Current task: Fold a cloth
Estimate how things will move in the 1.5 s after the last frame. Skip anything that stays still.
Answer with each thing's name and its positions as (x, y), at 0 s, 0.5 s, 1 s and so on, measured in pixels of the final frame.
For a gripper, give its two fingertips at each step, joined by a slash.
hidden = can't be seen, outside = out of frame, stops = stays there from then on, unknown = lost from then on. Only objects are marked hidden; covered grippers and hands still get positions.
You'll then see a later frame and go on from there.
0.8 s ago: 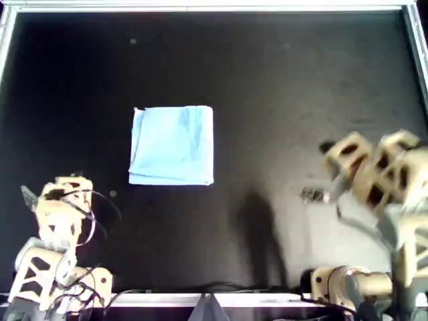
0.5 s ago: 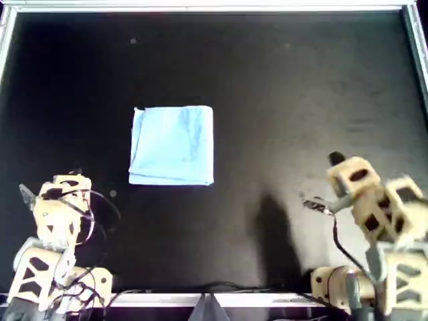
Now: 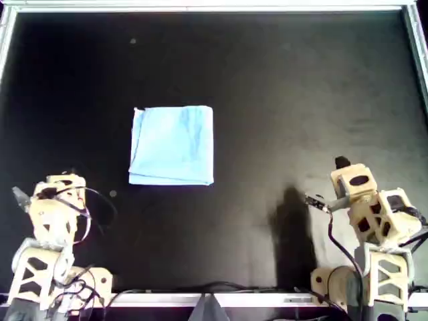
left gripper: (72, 171)/(67, 172) (71, 182)/(66, 183) (70, 193)/(66, 193) (72, 211)/(68, 211)
right gripper: (338, 160)/(343, 158) (341, 169)/(346, 167) (345, 178)/(350, 176) (344, 192)/(348, 189)

